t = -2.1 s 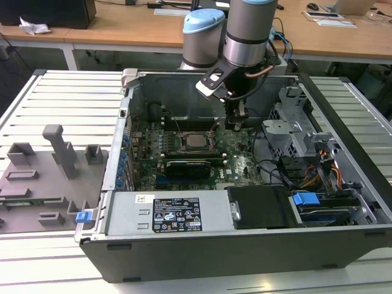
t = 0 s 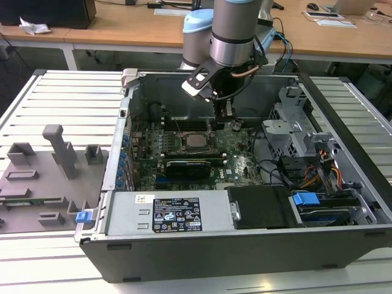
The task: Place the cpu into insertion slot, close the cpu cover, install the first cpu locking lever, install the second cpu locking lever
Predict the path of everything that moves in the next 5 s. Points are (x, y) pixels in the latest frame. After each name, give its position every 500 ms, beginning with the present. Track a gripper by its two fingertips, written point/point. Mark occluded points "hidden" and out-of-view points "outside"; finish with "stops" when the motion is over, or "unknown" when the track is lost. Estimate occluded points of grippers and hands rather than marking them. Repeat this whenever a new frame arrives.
metal CPU socket cover: (209, 132) (201, 137) (197, 141) stops
gripper: (218, 129)/(218, 129) (216, 129)/(215, 129) (214, 129)/(214, 129) (210, 131)/(210, 131) (207, 133)/(207, 132) (205, 133)/(205, 133) (203, 133)/(203, 133) (199, 134)/(199, 134) stops

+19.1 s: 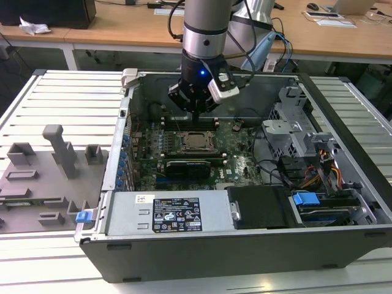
gripper: (194, 124)/(194, 124) (194, 124)/(194, 124) (194, 124)/(194, 124) (193, 124)/(193, 124) (193, 124)/(193, 124) (191, 124)/(191, 124) (189, 124)/(189, 124) (187, 124)/(187, 124) (186, 124)/(185, 124) stops

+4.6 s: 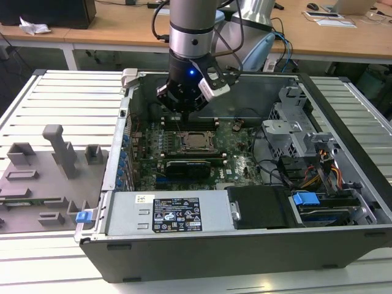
gripper: (184, 124)/(183, 124) (182, 124)/(182, 124) (179, 124)/(179, 124) (176, 124)/(176, 124) (176, 124)/(176, 124) (176, 124)/(175, 124) (175, 124)/(174, 124) (172, 124)/(172, 124) (169, 123)/(169, 123) (167, 121)/(167, 121) (167, 119)/(167, 119)

